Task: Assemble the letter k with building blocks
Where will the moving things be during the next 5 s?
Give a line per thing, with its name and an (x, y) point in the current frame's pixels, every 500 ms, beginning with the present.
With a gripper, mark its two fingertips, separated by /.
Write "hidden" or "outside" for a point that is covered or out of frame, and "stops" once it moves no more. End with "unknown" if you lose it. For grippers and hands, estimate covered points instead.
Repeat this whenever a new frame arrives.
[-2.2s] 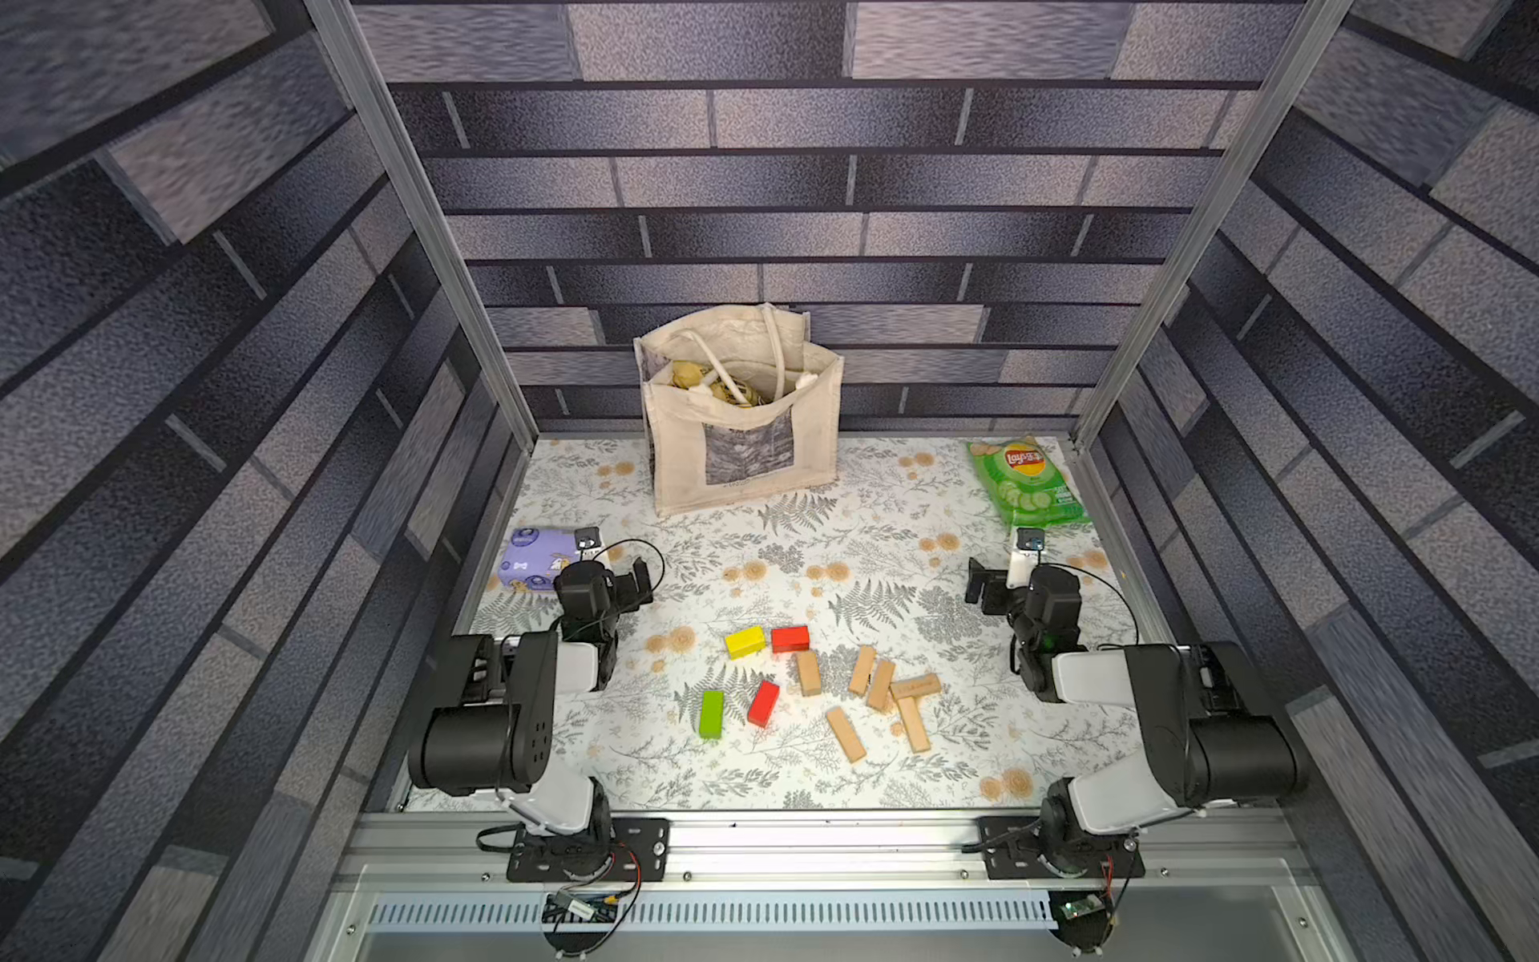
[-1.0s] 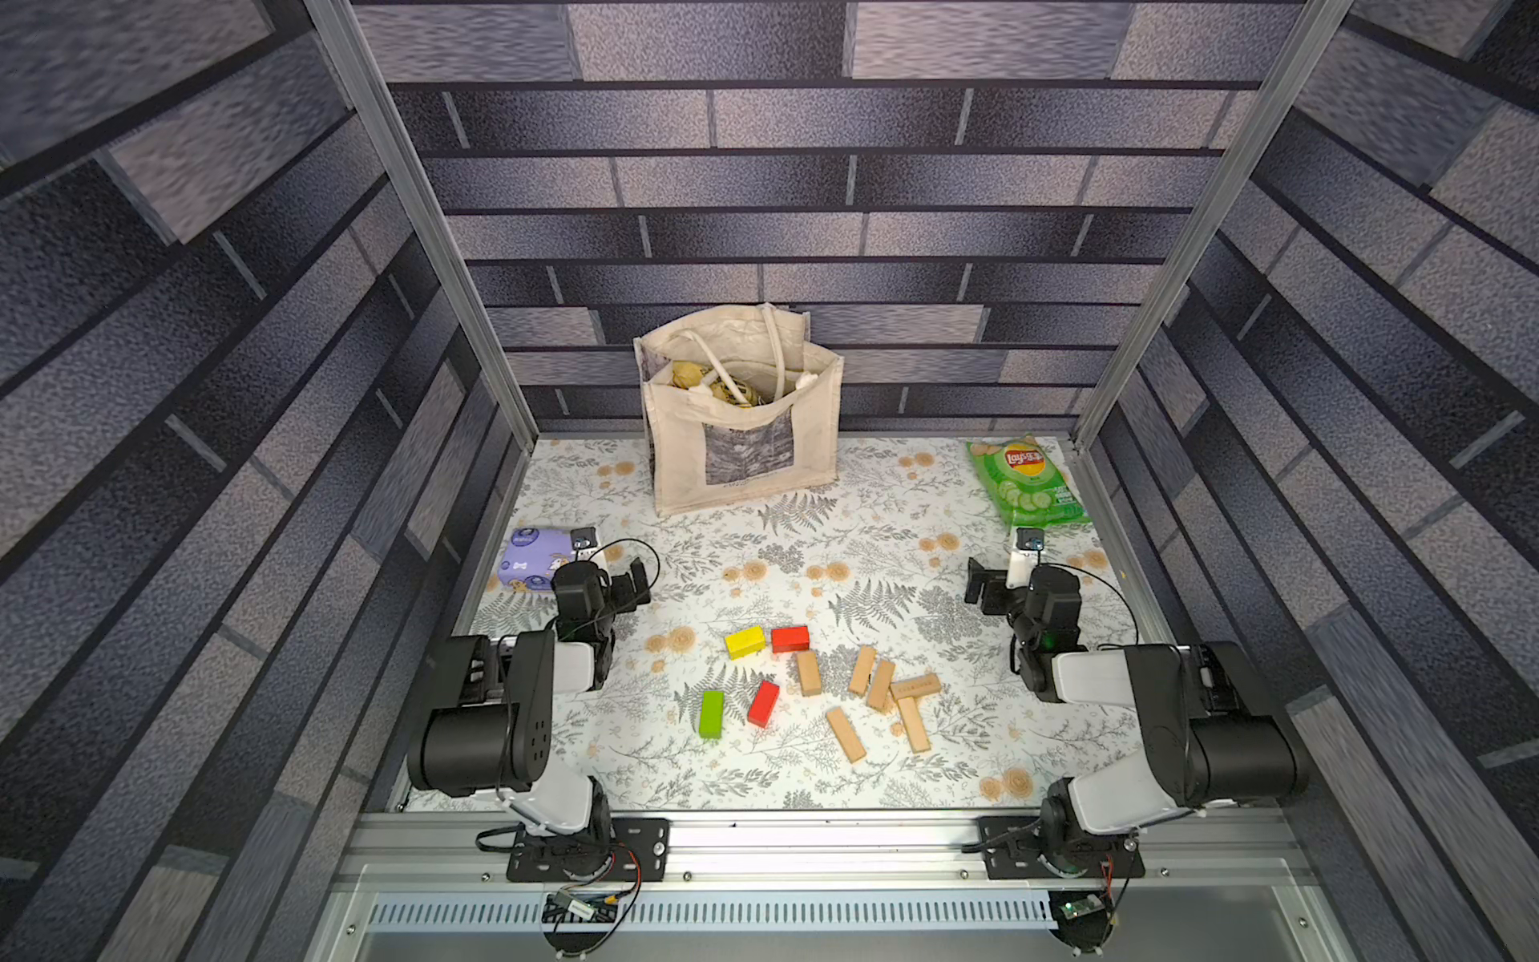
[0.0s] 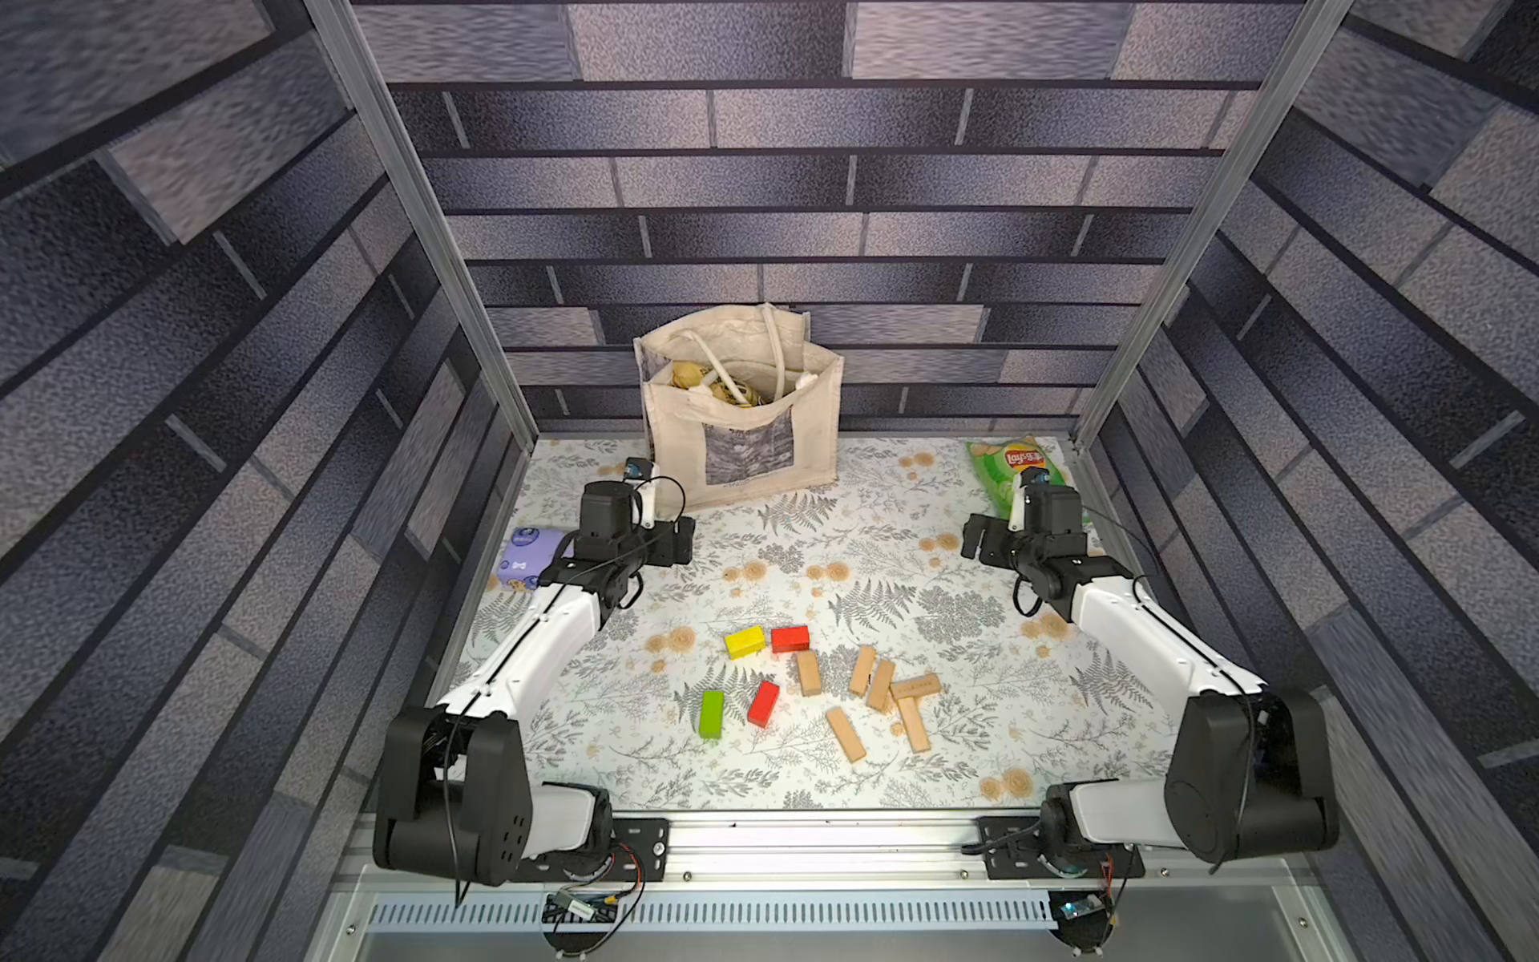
robot's left gripper: (641, 520)/(695, 525) (706, 598)/(747, 626) (709, 609)/(744, 641) (728, 622)/(757, 654) (730, 628)/(757, 660) (733, 633)/(753, 657) (738, 636)/(749, 649) (702, 612)/(717, 621) (684, 590)/(701, 594) (672, 598)/(690, 599) (674, 583)/(692, 584)
robot's right gripper: (966, 527)/(1023, 539) (910, 591)/(958, 617) (869, 618)/(908, 646) (821, 634)/(861, 658) (808, 627)/(848, 648) (806, 631)/(846, 650) (796, 627)/(838, 643) (782, 611)/(825, 621) (781, 592)/(826, 602) (778, 563)/(821, 573) (789, 570)/(831, 582)

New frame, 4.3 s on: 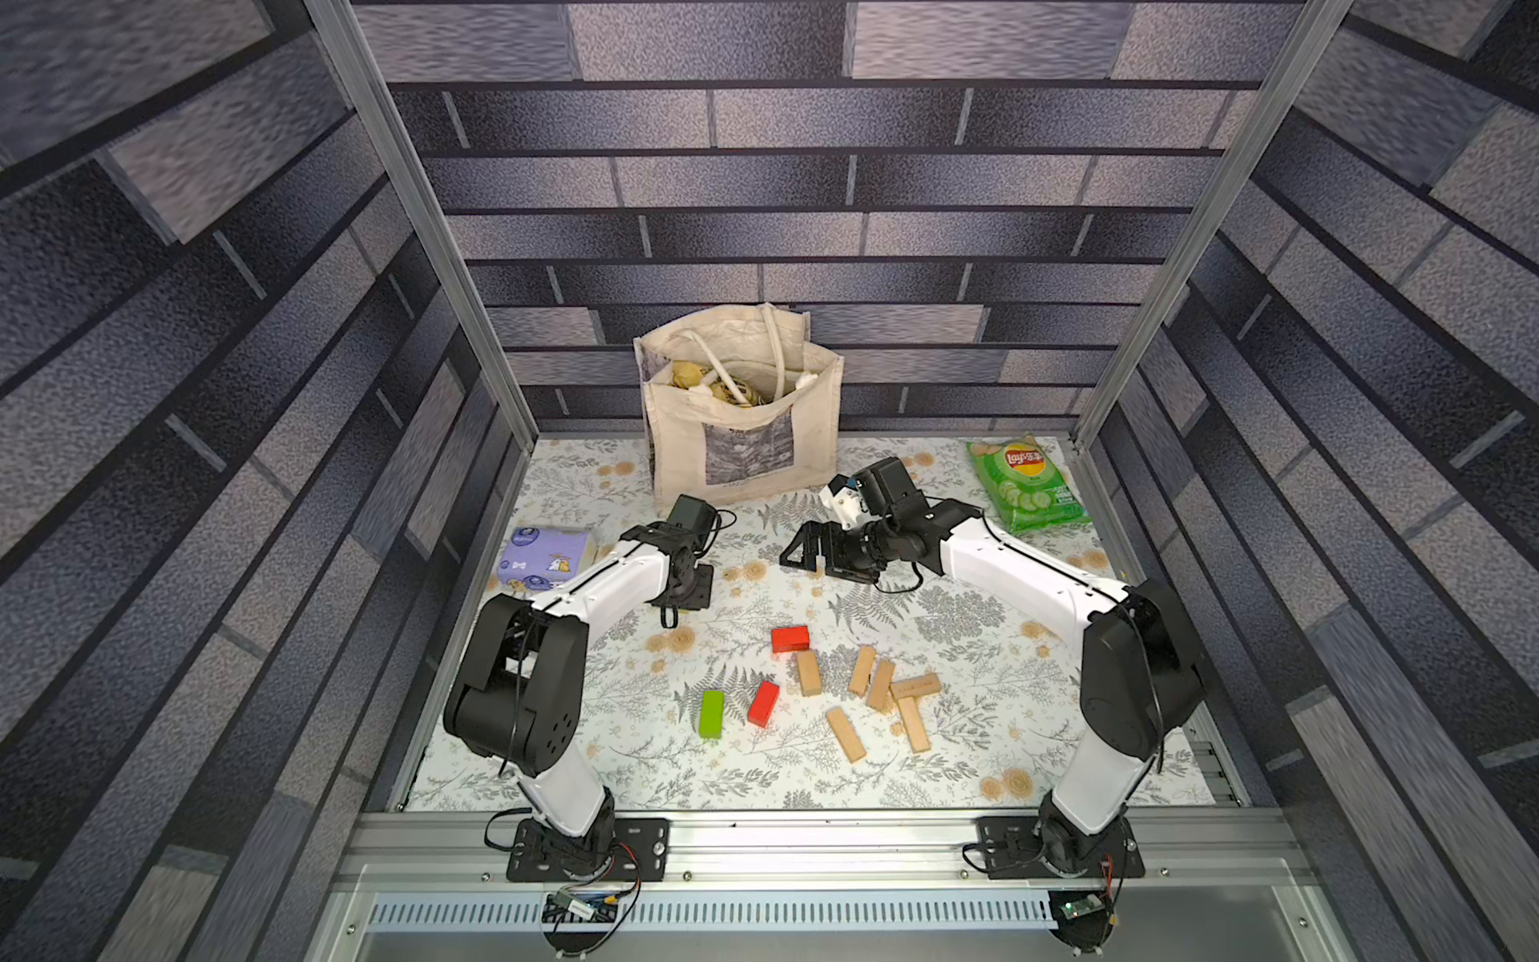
robot's left gripper: (674, 595)/(692, 597) (674, 587)/(692, 588) (678, 590)/(696, 592) (687, 585)/(705, 586) (704, 566)/(721, 566) (706, 583)/(723, 583) stops

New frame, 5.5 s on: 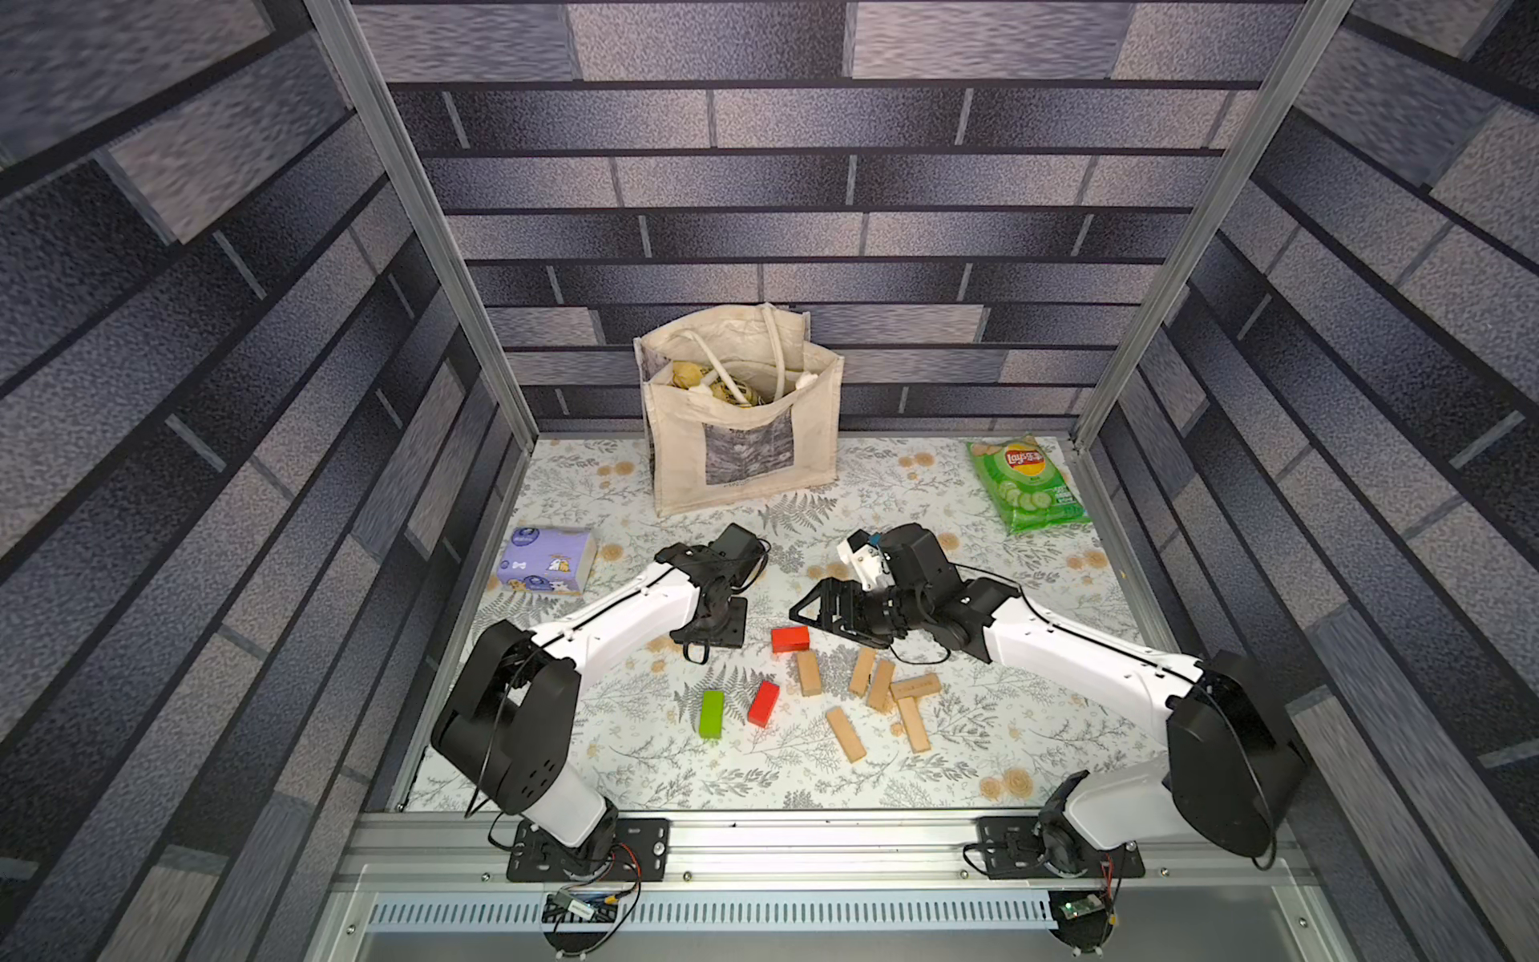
green block: (712, 712) (712, 712) (712, 712) hidden hidden hidden hidden hidden hidden (706, 645) (709, 635)
robot's left gripper: (698, 634)/(731, 637) (696, 683)/(732, 687) (689, 703)/(724, 707) (693, 712)/(727, 717) (694, 712)/(724, 716) (702, 714)/(722, 716) (690, 693)/(711, 693) (673, 682)/(694, 681) (687, 659)/(707, 659) (695, 642)/(714, 643) (702, 631)/(721, 632)
robot's right gripper: (791, 613)/(831, 628) (788, 665)/(831, 676) (785, 687)/(829, 692) (787, 688)/(831, 692) (790, 684)/(833, 688) (791, 684)/(833, 688) (793, 688)/(837, 688) (799, 657)/(842, 660) (784, 637)/(823, 645) (788, 626)/(827, 637) (792, 616)/(829, 633)

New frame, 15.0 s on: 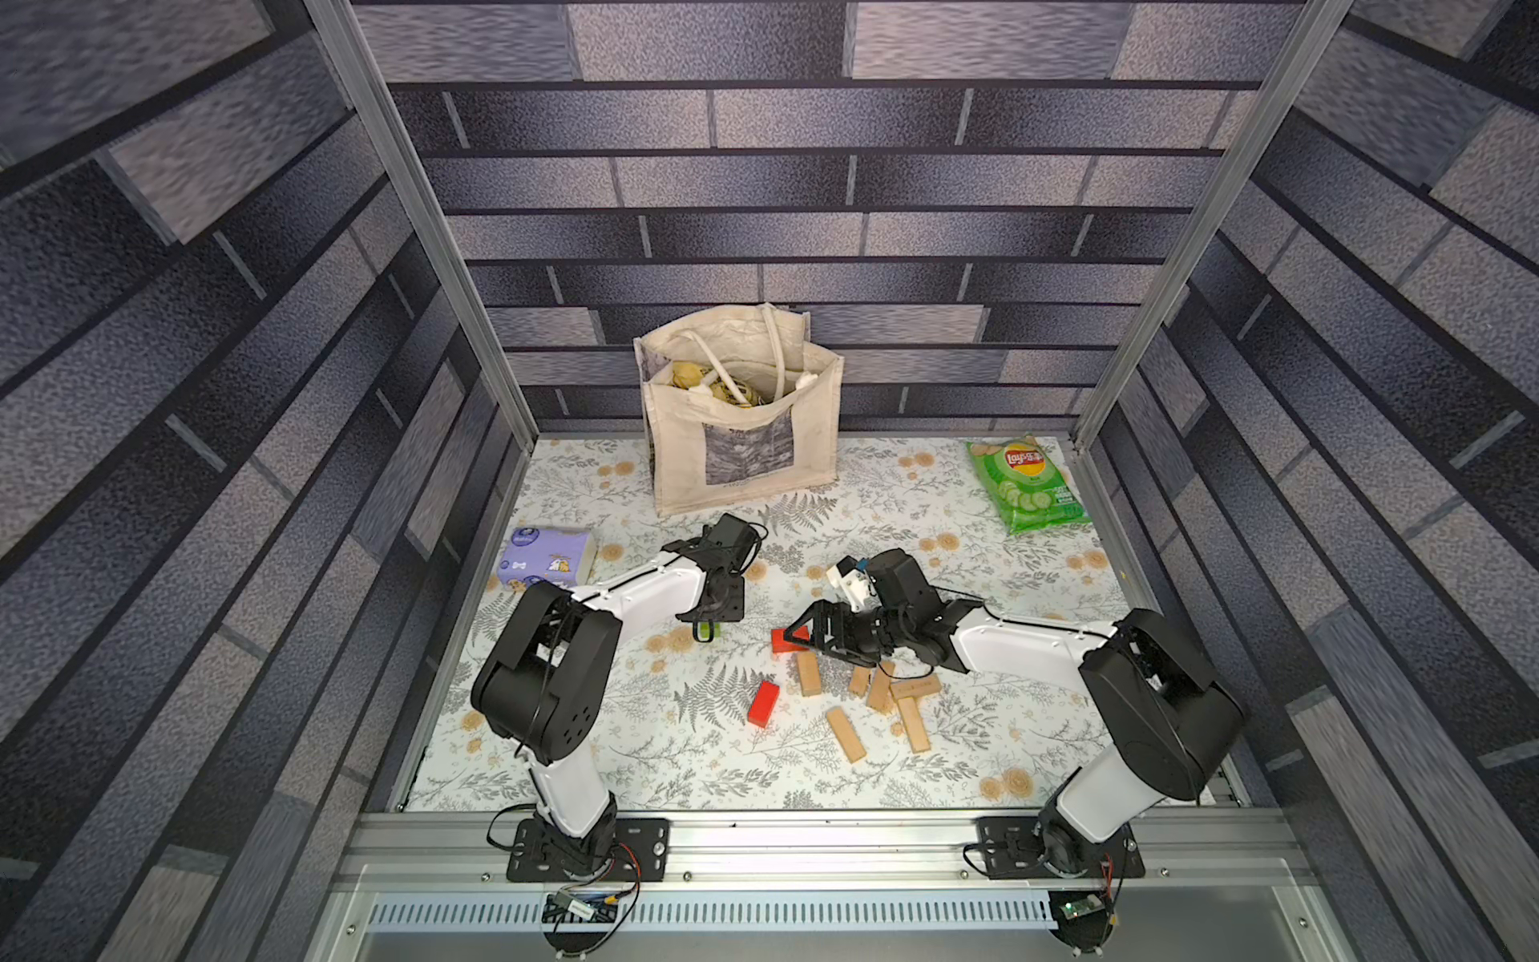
robot's left gripper: (699, 608)/(727, 608) (701, 607)/(727, 607) (697, 606)/(730, 606) (704, 589)/(746, 594) (739, 676)/(777, 695) (739, 692)/(774, 711) (748, 696)/(772, 709) (753, 696)/(776, 707) (710, 677)/(743, 686) (741, 705)/(773, 723) (759, 698)/(779, 710)
robot's right gripper: (786, 634)/(822, 649) (785, 633)/(821, 648) (784, 632)/(819, 647) (788, 629)/(824, 643) (819, 662)/(858, 675) stops

